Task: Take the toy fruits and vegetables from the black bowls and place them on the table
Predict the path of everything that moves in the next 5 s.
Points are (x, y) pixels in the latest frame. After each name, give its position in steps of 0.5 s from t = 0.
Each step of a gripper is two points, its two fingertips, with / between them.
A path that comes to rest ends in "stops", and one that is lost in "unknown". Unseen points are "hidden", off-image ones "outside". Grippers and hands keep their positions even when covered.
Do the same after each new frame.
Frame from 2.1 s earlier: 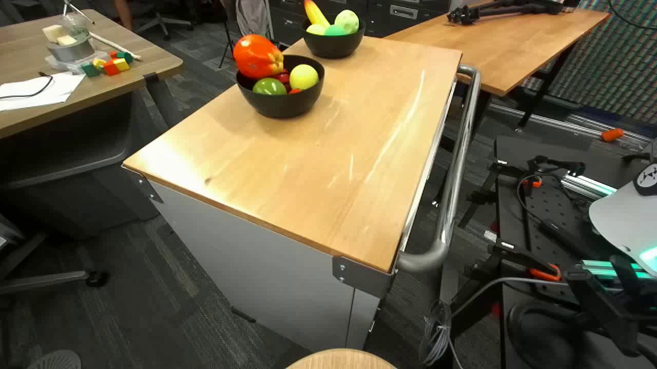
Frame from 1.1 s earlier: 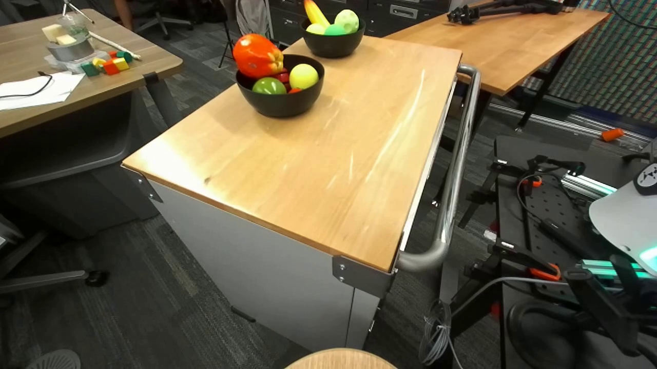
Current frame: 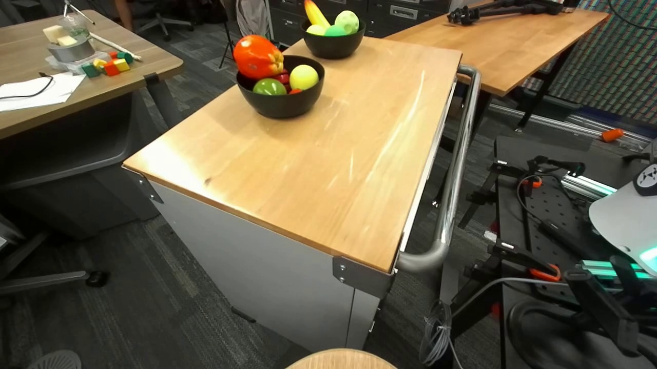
red toy bell pepper: (258, 56) (258, 56) (258, 56) (258, 56) (258, 56) (265, 51) (274, 46) (324, 14) (390, 26) (401, 42) (403, 54)
gripper: outside outside outside (286, 13)/(272, 27) (272, 35)/(258, 52) (265, 50)/(252, 63) (280, 43)/(266, 53) outside (407, 15)/(387, 24) (414, 36)/(393, 45) (411, 37)/(387, 48)

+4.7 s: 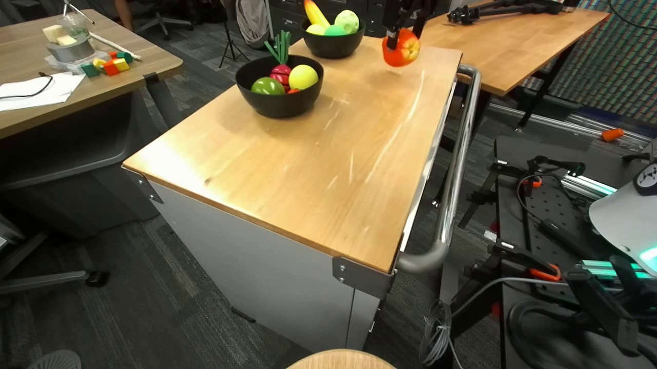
red toy bell pepper: (400, 47) (405, 61) (417, 62) stops
green toy avocado: (268, 89) (268, 89) (268, 89) (268, 89) (268, 89) (268, 89) (268, 89) (268, 89) (246, 85) (235, 79) (237, 79)
round yellow toy fruit: (303, 78) (303, 78) (303, 78) (303, 78) (303, 78) (303, 78) (303, 78) (303, 78) (284, 78) (267, 79) (266, 84)
black bowl: (280, 86) (280, 86) (280, 86) (280, 86) (280, 86) (280, 86) (280, 86) (280, 86) (261, 83) (248, 79) (250, 80)
gripper: (413, 39)/(391, 48) (408, 34)/(383, 45) outside outside (310, 1)/(284, 12) (320, 30)/(293, 38) (313, 38)/(281, 39) (301, 49)/(272, 50) (284, 65)/(274, 67) stops

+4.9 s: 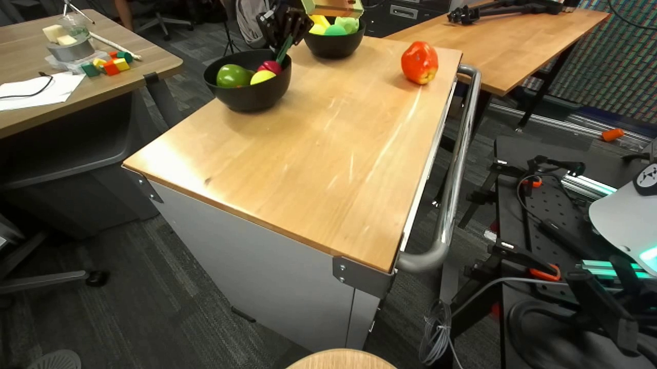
toy radish with green leaves: (272, 65) (290, 69) (292, 70) (292, 70) (286, 62) (263, 31) (260, 41) (268, 73) (275, 106) (282, 134) (285, 129)
green toy avocado: (235, 79) (251, 81) stops
red toy strawberry: hidden (257, 95) (257, 95) (257, 95) (258, 95) (262, 95) (265, 94) (268, 94) (271, 93) stops
round yellow toy fruit: (264, 83) (280, 88) (281, 88) (281, 88) (282, 87) (284, 83) stops
black bowl: (247, 80) (265, 84) stops
gripper: (278, 63)/(275, 64) (298, 69)/(292, 71) (311, 56)/(289, 60) (315, 49)/(291, 52) (311, 58)/(304, 59) (286, 24)/(285, 24) outside (272, 26)/(271, 26) (276, 83)/(275, 84) (275, 76)/(263, 83) (268, 31)/(248, 45)

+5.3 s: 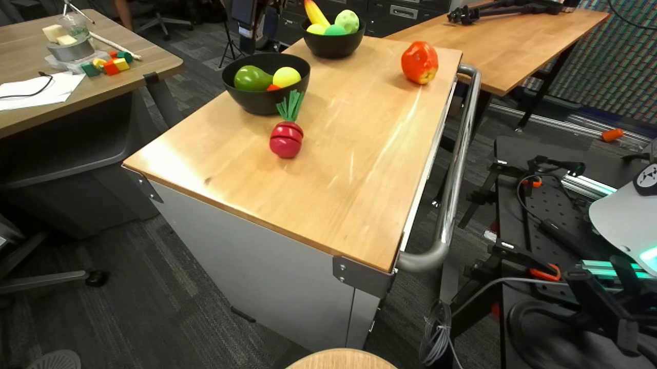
green toy avocado: (253, 80) (253, 80) (253, 80) (253, 80) (253, 75) (258, 51) (309, 11) (375, 36) (382, 56) (386, 73) (385, 79)
round yellow toy fruit: (286, 80) (286, 80) (286, 80) (287, 80) (288, 81) (283, 81) (265, 77) (259, 79) stops
gripper: (268, 38)/(249, 54) (271, 53)/(252, 70) (269, 64)/(252, 84) (265, 72)/(247, 92) (266, 87)/(253, 103) (256, 55)/(241, 69) (318, 6)/(296, 15) (384, 44)/(362, 52) (391, 68)/(370, 77) (391, 71)/(367, 82) outside

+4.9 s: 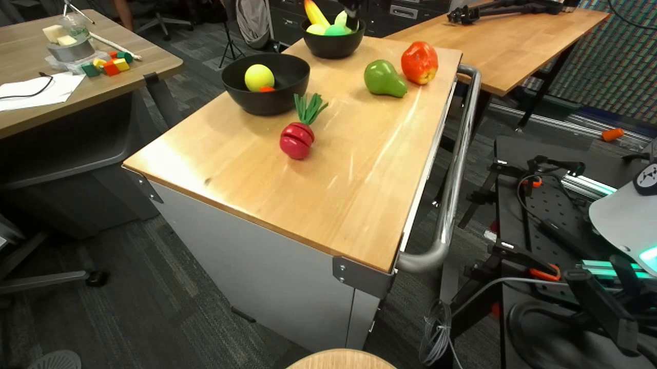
red toy strawberry: (267, 93) (267, 93) (267, 93) (266, 93) (265, 93) (273, 90) (273, 89) (274, 90) (275, 91) (277, 90) (282, 86)
round yellow toy fruit: (259, 79) (259, 78) (259, 78) (258, 78) (256, 81) (253, 81) (247, 82) (246, 88) (247, 92) (253, 89) (265, 83)
gripper: (382, 11)/(352, 29) outside (278, 52)/(247, 63) (270, 72)/(241, 86) (274, 85)/(248, 102) (275, 92)/(258, 105) (270, 84)/(267, 86) (255, 29)/(251, 30) (277, 51)/(255, 61) (289, 72)/(262, 88) (304, 84)/(283, 103)

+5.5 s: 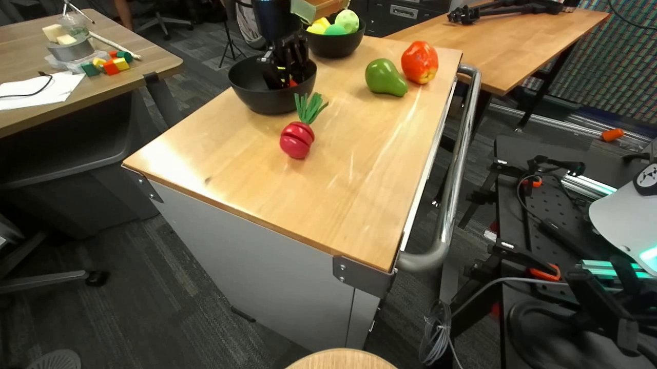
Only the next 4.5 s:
red toy strawberry: (288, 83) (267, 67) (191, 53) (212, 118) (222, 141) stops
gripper: (300, 96)/(290, 107) (274, 68)/(262, 77) (200, 58)/(184, 69) (220, 126)/(209, 141) (226, 127)/(211, 150) (215, 54)/(197, 81) (259, 8)/(238, 28) (267, 32)/(247, 52) (283, 55)/(264, 76) (292, 68)/(274, 90)

